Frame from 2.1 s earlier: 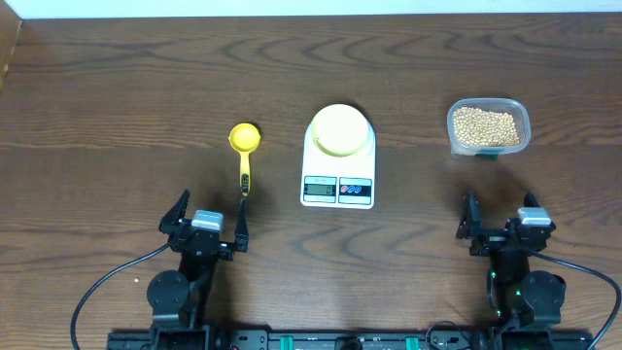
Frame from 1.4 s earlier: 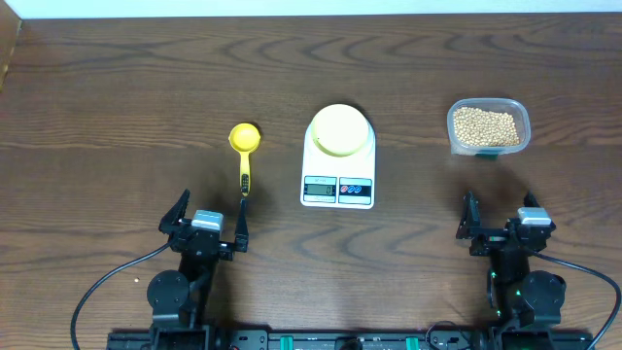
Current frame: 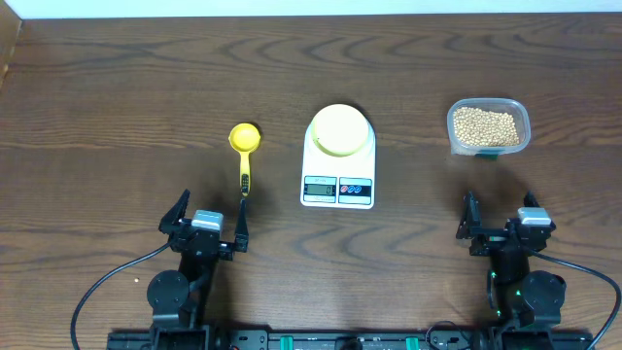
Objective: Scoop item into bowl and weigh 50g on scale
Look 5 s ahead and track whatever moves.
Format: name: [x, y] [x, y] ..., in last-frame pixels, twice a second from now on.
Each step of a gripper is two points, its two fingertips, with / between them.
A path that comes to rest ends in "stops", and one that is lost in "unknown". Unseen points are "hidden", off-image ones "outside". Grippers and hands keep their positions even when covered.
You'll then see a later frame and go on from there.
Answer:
robot's left gripper: [191, 192]/[242, 202] [191, 192]/[242, 202] [191, 192]/[242, 202] [191, 192]/[242, 202] [191, 192]/[242, 202] [191, 192]/[242, 202] [191, 192]/[242, 202] [191, 192]/[242, 202] [191, 192]/[242, 202] [190, 190]/[242, 201] [186, 169]/[240, 180]

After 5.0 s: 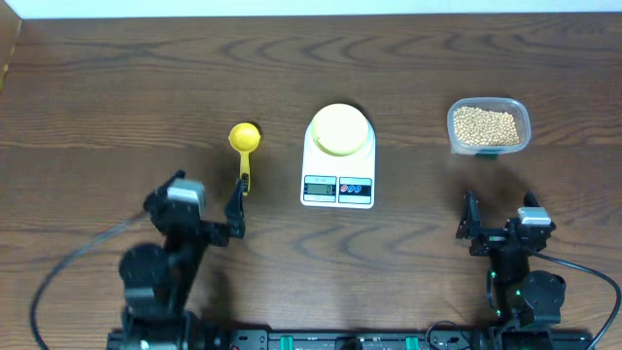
robot's left gripper: [186, 169]/[240, 180] [216, 137]/[260, 142] [232, 137]/[270, 138] [221, 152]/[260, 148] [224, 165]/[267, 163] [242, 165]/[256, 164] [274, 163]/[276, 163] [245, 152]/[287, 154] [235, 159]/[277, 160] [244, 162]/[268, 163] [249, 161]/[264, 161]

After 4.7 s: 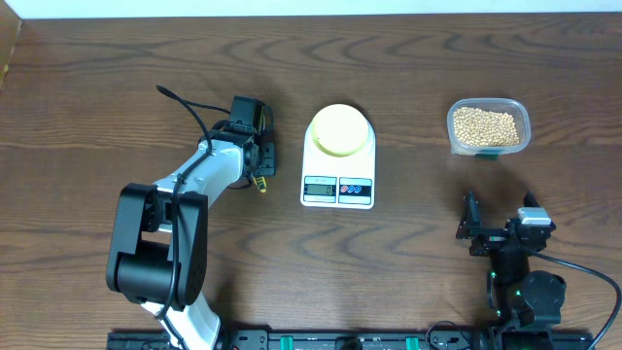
yellow measuring scoop: [251, 152] [252, 150] [253, 149] [253, 148] [252, 142] [253, 114] [273, 87] [324, 89] [380, 97] [387, 71] [378, 72]
robot's left gripper: [245, 162]/[267, 163] [249, 161]/[264, 161] [245, 158]/[261, 157] [247, 157]/[253, 157] [249, 154]/[253, 153] [247, 116]/[252, 115] [280, 91]/[284, 91] [333, 109]/[337, 109] [387, 109]/[390, 110] [395, 83]/[398, 83] [385, 79]/[388, 77]
robot's right gripper: [469, 194]/[524, 195] [469, 194]/[524, 195] [469, 194]/[524, 195] [469, 194]/[524, 195] [469, 194]/[524, 195] [469, 194]/[524, 195] [469, 194]/[524, 195] [469, 194]/[524, 195] [458, 194]/[512, 186] [462, 146]/[520, 130] [450, 107]/[503, 90]

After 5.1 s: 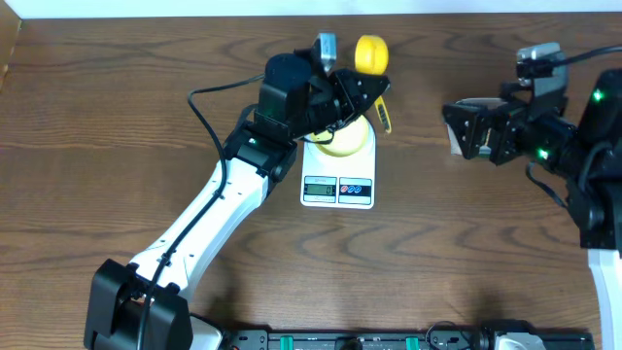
yellow measuring scoop: [375, 74] [368, 76] [361, 78] [358, 78] [359, 76] [359, 78] [387, 74] [460, 72] [494, 90] [514, 101] [514, 101]
robot's left gripper: [382, 85]/[385, 82] [374, 89]/[376, 86] [367, 85]/[368, 81] [369, 84]/[370, 79] [369, 84]/[370, 79] [363, 86]/[365, 80] [333, 82]/[353, 72] [296, 102]/[318, 94] [280, 83]/[297, 80] [236, 143]/[237, 141] [277, 169]/[277, 168]
robot's right gripper: [441, 109]/[490, 90] [391, 124]/[417, 107] [356, 118]/[387, 105] [363, 94]/[385, 92] [364, 93]/[365, 93] [361, 94]/[361, 94] [404, 71]/[404, 71] [479, 78]/[479, 78] [517, 101]/[517, 101] stops

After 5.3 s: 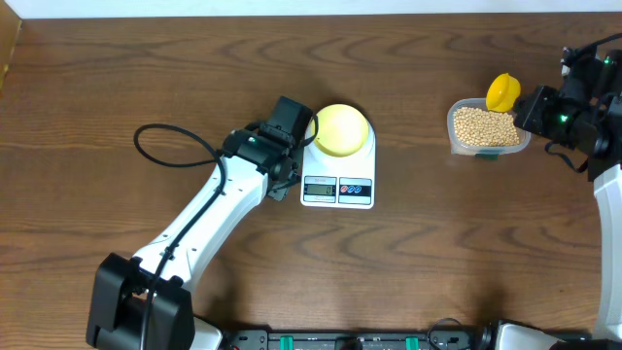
robot's left gripper: [281, 170]/[282, 168] [311, 125]/[319, 125] [334, 142]/[335, 143] [370, 194]/[370, 196] [364, 205]/[365, 206] [354, 204]/[354, 206] [350, 202]/[350, 204] [347, 193]/[348, 195] [349, 187]/[349, 188] [356, 179]/[356, 181] [328, 146]/[330, 147]

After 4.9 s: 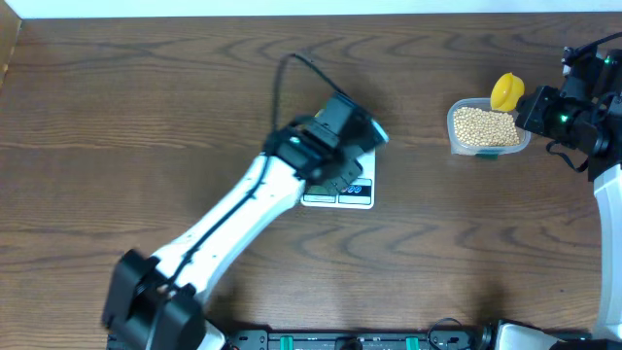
yellow measuring scoop: [517, 100] [534, 85] [552, 70] [551, 76] [534, 95] [502, 107] [490, 114] stops
robot's left gripper: [342, 160]/[343, 161] [227, 69]/[229, 70] [102, 42]/[105, 42] [124, 74]/[127, 74] [178, 93]/[180, 93] [199, 92]/[201, 93] [210, 100]/[212, 100] [210, 103]/[212, 104] [218, 126]/[220, 126] [244, 143]/[246, 144] [223, 106]/[225, 107]
robot's right gripper: [520, 102]/[520, 102] [525, 91]/[525, 91] [549, 72]/[549, 72] [546, 81]/[546, 81] [535, 92]/[535, 92] [499, 105]/[499, 105] [486, 114]/[486, 114] [481, 121]/[499, 122] [478, 101]/[528, 103] [483, 101]/[533, 104] [483, 101]/[533, 104]

